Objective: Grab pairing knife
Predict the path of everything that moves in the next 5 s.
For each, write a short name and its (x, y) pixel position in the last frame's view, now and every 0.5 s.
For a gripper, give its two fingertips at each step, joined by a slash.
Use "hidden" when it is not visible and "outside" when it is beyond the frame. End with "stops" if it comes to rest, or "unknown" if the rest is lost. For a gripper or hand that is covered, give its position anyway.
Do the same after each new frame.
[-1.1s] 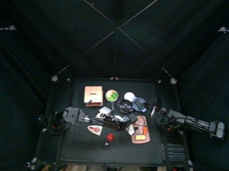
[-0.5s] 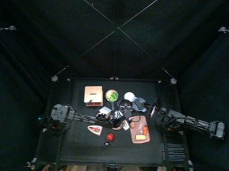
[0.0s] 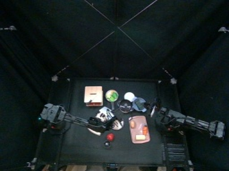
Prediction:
left gripper: (122, 127)/(114, 119) (109, 120)/(101, 114) (97, 114)/(89, 108) (94, 113)/(87, 107) (94, 112)/(86, 106) (93, 112)/(86, 106) stops

